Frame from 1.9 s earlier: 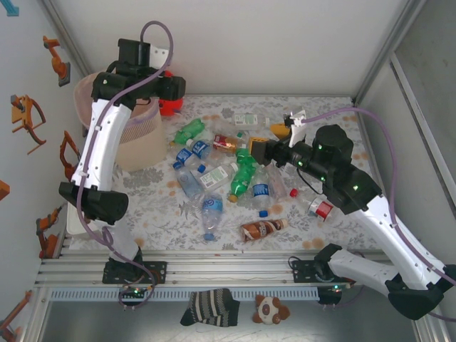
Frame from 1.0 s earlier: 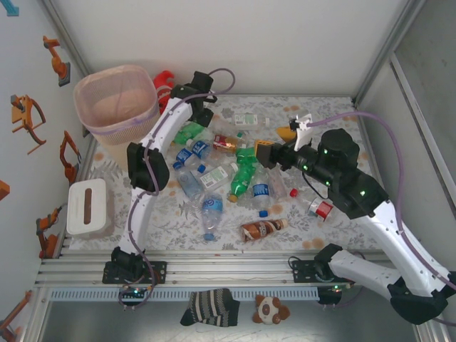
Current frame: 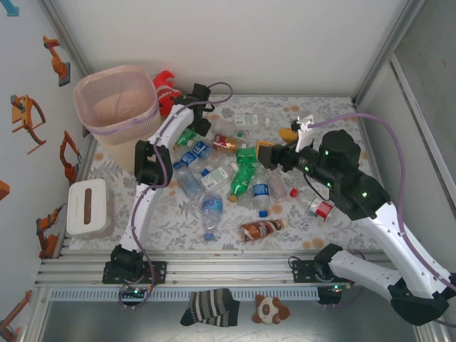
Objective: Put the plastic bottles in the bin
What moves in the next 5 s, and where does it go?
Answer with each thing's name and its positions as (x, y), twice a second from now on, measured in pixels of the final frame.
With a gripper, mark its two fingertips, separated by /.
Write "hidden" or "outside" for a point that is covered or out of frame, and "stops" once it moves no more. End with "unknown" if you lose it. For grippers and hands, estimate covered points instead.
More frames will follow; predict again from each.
small green plastic bottle: (187, 135) (187, 135) (188, 134) (190, 119) (191, 82) (165, 73) hidden hidden hidden hidden hidden
robot's left gripper: (189, 124)/(203, 132) (189, 126)/(203, 134) (189, 127)/(201, 133) (190, 106)/(203, 113) (188, 75)/(202, 82) (155, 66)/(172, 72) (112, 93)/(130, 97) (108, 106)/(124, 109) (112, 103)/(127, 103) (109, 103)/(124, 103) (102, 106)/(119, 105)
robot's right gripper: (258, 143)/(278, 133) (259, 144)/(280, 133) (260, 144)/(280, 134) (260, 144)/(280, 134) (261, 144)/(281, 134) (261, 145)/(281, 134) (258, 145)/(277, 135) (250, 146)/(269, 135) stops

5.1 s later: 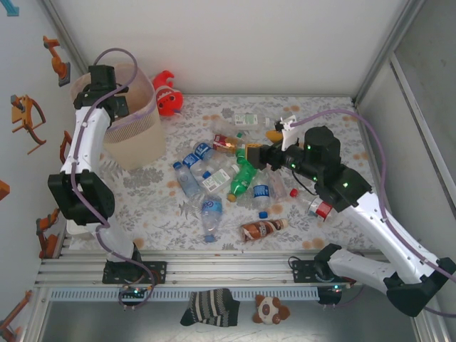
water bottle with light blue label: (212, 217) (212, 217) (212, 217) (212, 217) (212, 217) (212, 217) (212, 217) (212, 217) (213, 217) (205, 203) (185, 167)
robot's left gripper: (103, 110)/(119, 108) (109, 118)/(129, 115) (103, 106)/(126, 102) (131, 111)/(152, 110) (168, 145)/(187, 147) (187, 180)/(206, 183) (198, 202)/(220, 207) (201, 208)/(223, 212) (208, 204)/(226, 208) (207, 200)/(224, 204) (199, 163)/(216, 167)
robot's right gripper: (246, 146)/(265, 135) (247, 146)/(266, 136) (249, 146)/(269, 137) (247, 153)/(268, 147) (251, 167)/(270, 163) (265, 167)/(283, 164) (265, 168)/(284, 165) (264, 167)/(283, 165) (264, 167)/(282, 164) (264, 164)/(282, 161) (264, 152)/(283, 149)

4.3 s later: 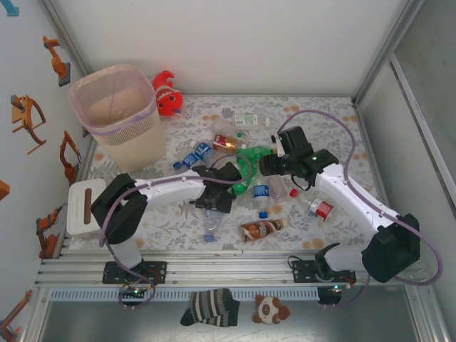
water bottle with light blue label: (213, 217) (193, 181) (173, 146) (153, 111) (134, 83) (128, 81) hidden hidden hidden hidden hidden
robot's left gripper: (208, 204)/(225, 207) (207, 178)/(225, 182) (175, 137)/(194, 142) (142, 93)/(163, 96) (120, 60)/(141, 61) (108, 61)/(127, 59) (116, 90)/(131, 86) (127, 105)/(141, 101) (127, 108)/(145, 101) (125, 108)/(144, 101) (121, 99)/(141, 92)
robot's right gripper: (264, 165)/(282, 162) (264, 157)/(283, 155) (264, 147)/(284, 144) (264, 143)/(284, 140) (264, 142)/(284, 139) (265, 143)/(284, 140) (268, 147)/(288, 143) (269, 151)/(288, 148) stops

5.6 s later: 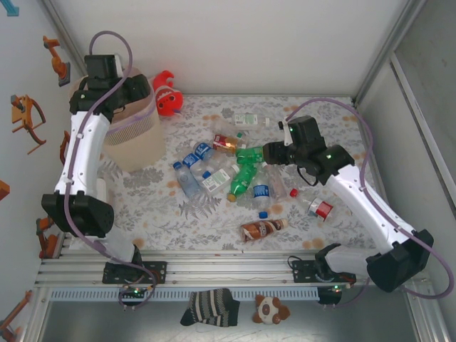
clear bluish bottle with blue cap: (188, 182) (188, 182) (188, 182) (188, 183) (187, 185) (184, 185) (182, 175) (180, 165) (165, 139) (156, 124) hidden
robot's left gripper: (123, 90)/(144, 85) (150, 107)/(172, 106) (162, 150)/(182, 148) (172, 174)/(190, 169) (174, 184)/(192, 178) (176, 185)/(192, 180) (177, 185)/(191, 180) (174, 165)/(188, 161) (168, 137)/(183, 134) (139, 111)/(154, 109) (105, 88)/(122, 87)
robot's right gripper: (267, 150)/(287, 148) (265, 150)/(284, 148) (265, 154)/(284, 152) stops

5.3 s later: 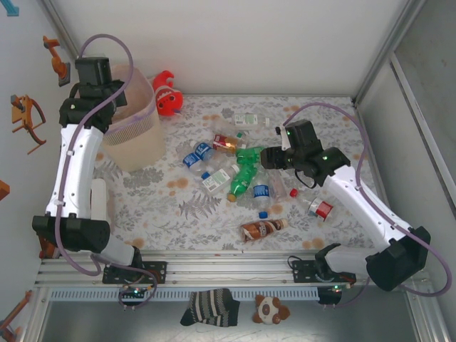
clear bluish bottle with blue cap: hidden (104, 93) (96, 99) (97, 103) (98, 105) hidden hidden hidden hidden hidden hidden
robot's left gripper: (97, 89)/(113, 88) (96, 98)/(110, 95) (87, 110)/(99, 106) (93, 119)/(104, 114) (99, 128)/(112, 122) (102, 132)/(120, 124) (105, 128)/(124, 118) (113, 115)/(134, 106) (119, 107)/(141, 100) (133, 114)/(155, 109) (141, 118)/(162, 114)
robot's right gripper: (264, 156)/(283, 154) (266, 156)/(285, 154) (266, 156)/(285, 154) (264, 157)/(283, 154) (262, 155)/(280, 153) (261, 154)/(280, 152) (264, 152)/(282, 150) (265, 152)/(284, 150) (269, 161)/(287, 159) (275, 185)/(292, 186) (278, 209)/(291, 220)

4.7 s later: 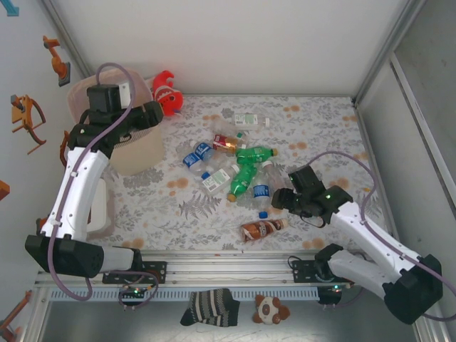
brown coffee bottle: (263, 229) (263, 229) (263, 229) (262, 230) (266, 224) (272, 190) (265, 163) (248, 153) (237, 147) (235, 146) (234, 145)
robot's left gripper: (137, 115)/(158, 110) (142, 118)/(163, 114) (140, 120)/(161, 116) (140, 120)/(161, 116) (143, 120)/(164, 116) (161, 116)/(178, 117) (197, 116)/(207, 129) (230, 144)/(233, 169) (241, 150)/(240, 173) (242, 154)/(241, 172) (238, 149)/(239, 166)
robot's right gripper: (276, 201)/(292, 206) (277, 214)/(289, 228) (271, 217)/(281, 231) (274, 221)/(281, 230) (280, 209)/(286, 216) (283, 166)/(291, 170) (260, 137)/(268, 133) (236, 133)/(240, 123) (234, 139)/(236, 128) (234, 140)/(235, 128) (242, 144)/(248, 119)

